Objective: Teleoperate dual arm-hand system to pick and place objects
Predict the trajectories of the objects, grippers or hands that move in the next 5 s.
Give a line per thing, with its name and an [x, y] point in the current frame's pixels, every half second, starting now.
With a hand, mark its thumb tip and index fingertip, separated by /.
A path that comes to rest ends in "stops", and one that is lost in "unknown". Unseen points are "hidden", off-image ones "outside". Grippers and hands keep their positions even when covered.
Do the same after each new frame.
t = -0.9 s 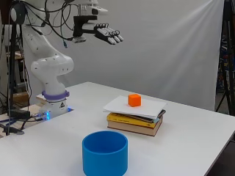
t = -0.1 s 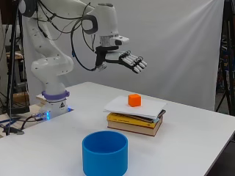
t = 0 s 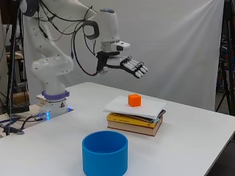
orange cube: [134, 100] [134, 100] [130, 97] [119, 84] [108, 71] [101, 82] [96, 98] [102, 110] [114, 120] [102, 147] [108, 151]
five-fingered robot hand: [137, 78]/[140, 77] [133, 95]/[137, 97] [125, 99]/[129, 102] [112, 84]/[115, 85] [99, 69]/[101, 68] [94, 81]/[94, 82] [92, 99]/[90, 103] [96, 112]/[94, 119] [109, 122]/[110, 131] [107, 127]/[109, 131] [115, 106]/[118, 109]

